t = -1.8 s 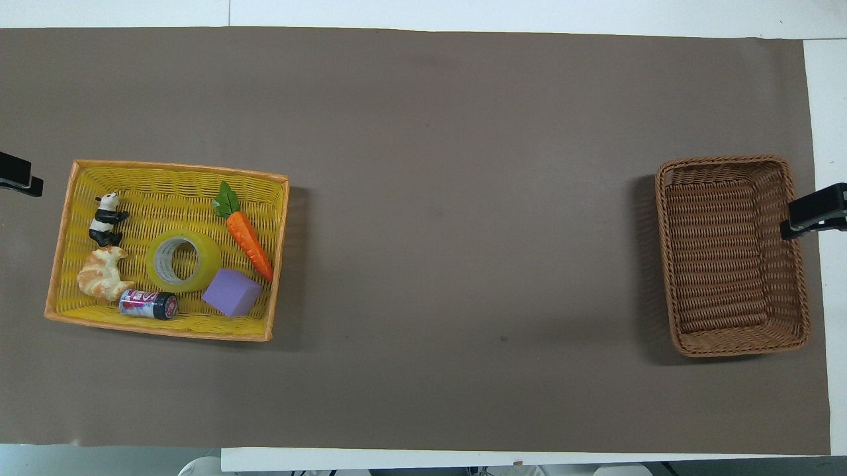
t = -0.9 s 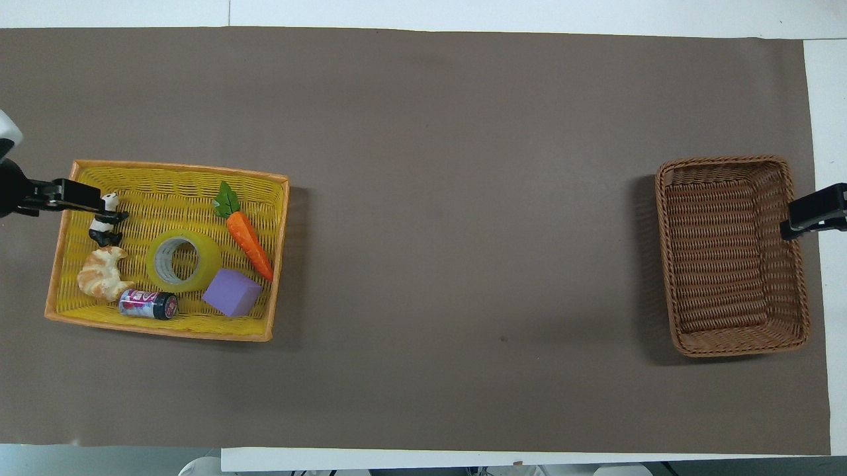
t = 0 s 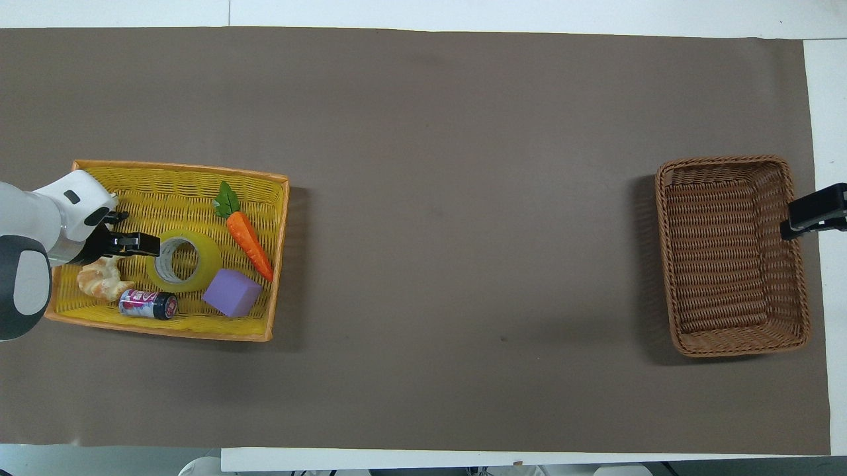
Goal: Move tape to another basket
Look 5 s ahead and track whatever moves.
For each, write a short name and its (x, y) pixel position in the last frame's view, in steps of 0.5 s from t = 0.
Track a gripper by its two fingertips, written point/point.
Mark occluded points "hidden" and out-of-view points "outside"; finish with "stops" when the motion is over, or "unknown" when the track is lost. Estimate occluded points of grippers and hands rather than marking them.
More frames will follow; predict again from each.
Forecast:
yellow tape roll: (184, 260) (184, 260) (184, 260) (186, 257) (205, 221) (239, 191) (332, 202) (359, 212) stops
robot's left gripper: (153, 249)/(108, 250) (163, 255)/(123, 256) (176, 260)/(137, 260) (180, 265)/(155, 265) (154, 236)/(142, 236) (227, 198)/(216, 200) (317, 208)/(306, 211) (342, 218)/(330, 221) stops
robot's right gripper: outside/(787, 231) outside/(787, 231) outside/(787, 231) outside/(787, 231) outside/(787, 231) outside/(787, 231) outside/(787, 231) outside/(794, 233) outside/(845, 247) (729, 205)/(692, 194) (542, 173)/(515, 161)

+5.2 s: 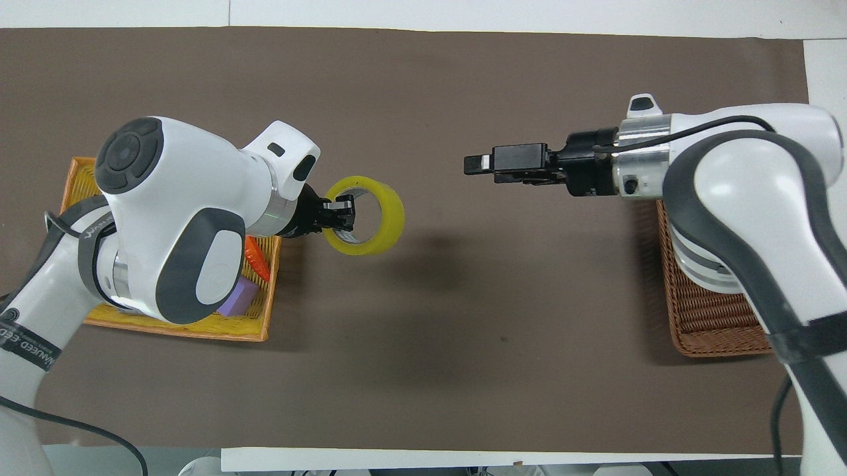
yellow tape roll: (364, 216) (364, 216) (362, 214) (361, 214) (361, 214) (360, 212) (375, 207) (471, 177) (659, 196) (752, 254) (731, 267)
robot's left gripper: (346, 222)/(335, 225) (347, 223)/(335, 226) (345, 221)/(333, 224) (345, 221)/(333, 224) (345, 221)/(333, 224) (344, 220)/(332, 223) (340, 203)/(296, 215) (188, 183)/(128, 196) (87, 190)/(26, 202) (68, 190)/(8, 205) (73, 190)/(12, 204)
robot's right gripper: (496, 176)/(469, 167) (427, 193)/(394, 189) (418, 203)/(386, 197) (402, 215)/(371, 204) (398, 215)/(370, 205) (391, 213)/(373, 206) (391, 212)/(373, 206) (496, 180)/(484, 173) (678, 196)/(677, 190) (776, 247)/(773, 249) (754, 260)/(748, 260)

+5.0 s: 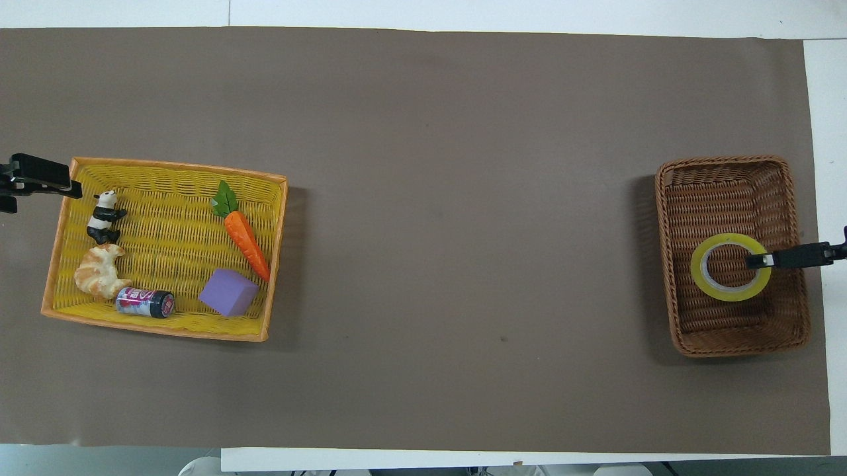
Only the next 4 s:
yellow tape roll: (731, 267) (715, 271) (713, 265) stops
robot's left gripper: (73, 190)/(12, 204) (71, 190)/(8, 203) (67, 196)/outside stops
robot's right gripper: (754, 260)/(748, 260) (737, 263)/(730, 265) (735, 258)/(726, 262) (752, 250)/(738, 257) (796, 222)/(767, 238) outside/(807, 219) outside/(805, 218) outside/(785, 204) outside/(801, 204)

